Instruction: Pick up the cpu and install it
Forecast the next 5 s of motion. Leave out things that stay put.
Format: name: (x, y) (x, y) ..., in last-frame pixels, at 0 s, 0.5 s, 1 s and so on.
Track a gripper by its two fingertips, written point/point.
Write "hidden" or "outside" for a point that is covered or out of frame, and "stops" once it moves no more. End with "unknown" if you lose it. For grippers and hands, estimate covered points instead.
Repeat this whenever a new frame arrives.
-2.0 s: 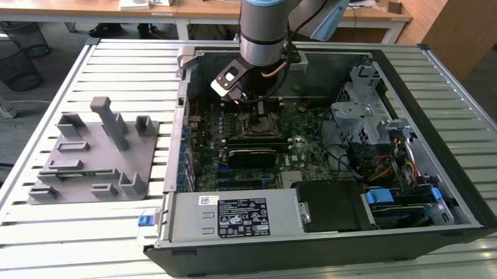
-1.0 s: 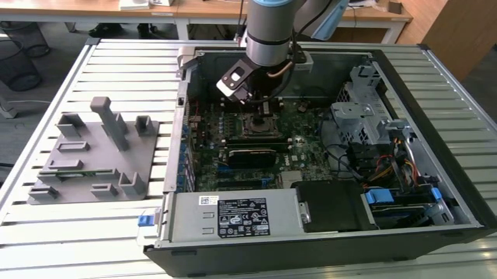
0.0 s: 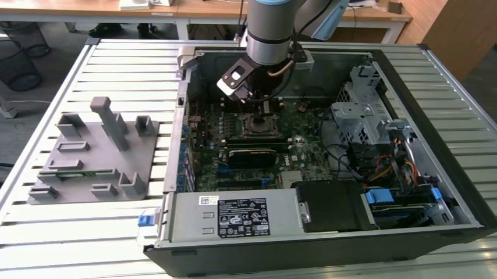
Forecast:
gripper: (257, 125)/(257, 125) (257, 125)/(257, 124) (258, 122)/(257, 122) (258, 118)/(258, 118) stops

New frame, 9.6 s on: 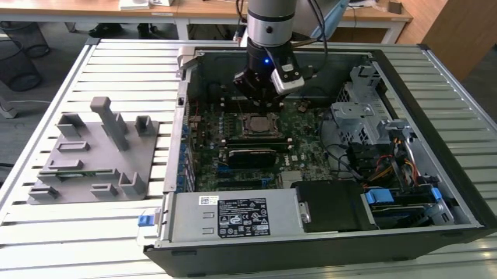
gripper: (261, 117)/(261, 116) (261, 116)/(261, 116) (262, 116)/(261, 116) (260, 116)/(260, 116) (255, 116)/(255, 116) (254, 114)/(254, 114) (252, 112)/(252, 112) (247, 112)/(247, 112) (243, 112)/(242, 112) (240, 112)/(239, 112) (236, 112)/(236, 112)

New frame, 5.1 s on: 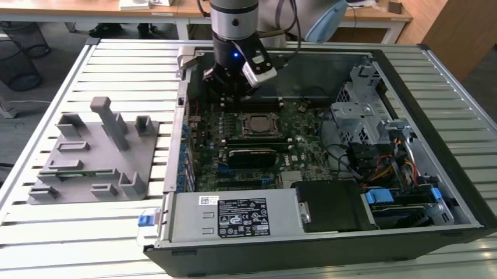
gripper: (236, 112)/(235, 112) (235, 111)/(234, 111) (233, 110)/(233, 110) (232, 110)/(232, 110) (231, 108)/(231, 108) (231, 106)/(231, 106) (230, 105)/(230, 105) (230, 103)/(230, 103) (230, 102)/(230, 103) (233, 102)/(233, 102) (238, 102)/(238, 102)

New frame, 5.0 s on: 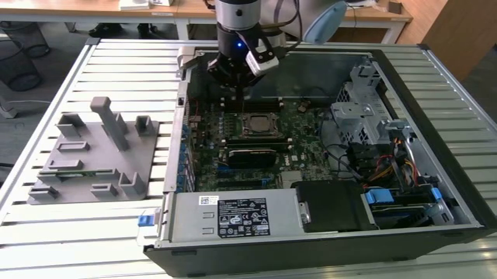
metal CPU socket lever: (243, 103) (251, 106) (256, 108) stops
gripper: (238, 102)/(238, 102) (241, 102)/(240, 102) (241, 102)/(240, 102) (241, 100)/(240, 100) (241, 101)/(241, 101) (244, 103)/(244, 103) (247, 105)/(246, 105) (249, 105)/(249, 105) (250, 106)/(250, 106) stops

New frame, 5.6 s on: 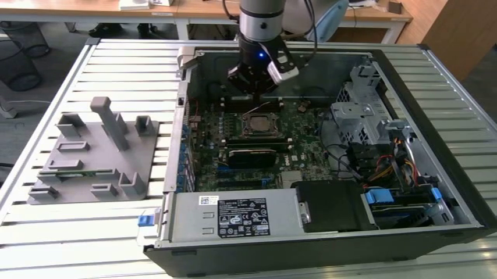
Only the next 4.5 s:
gripper: (254, 108)/(254, 108) (255, 108)/(255, 108) (257, 108)/(257, 108) (258, 109)/(258, 109) (259, 109)/(259, 109) (260, 110)/(259, 110) (260, 110)/(260, 110) stops

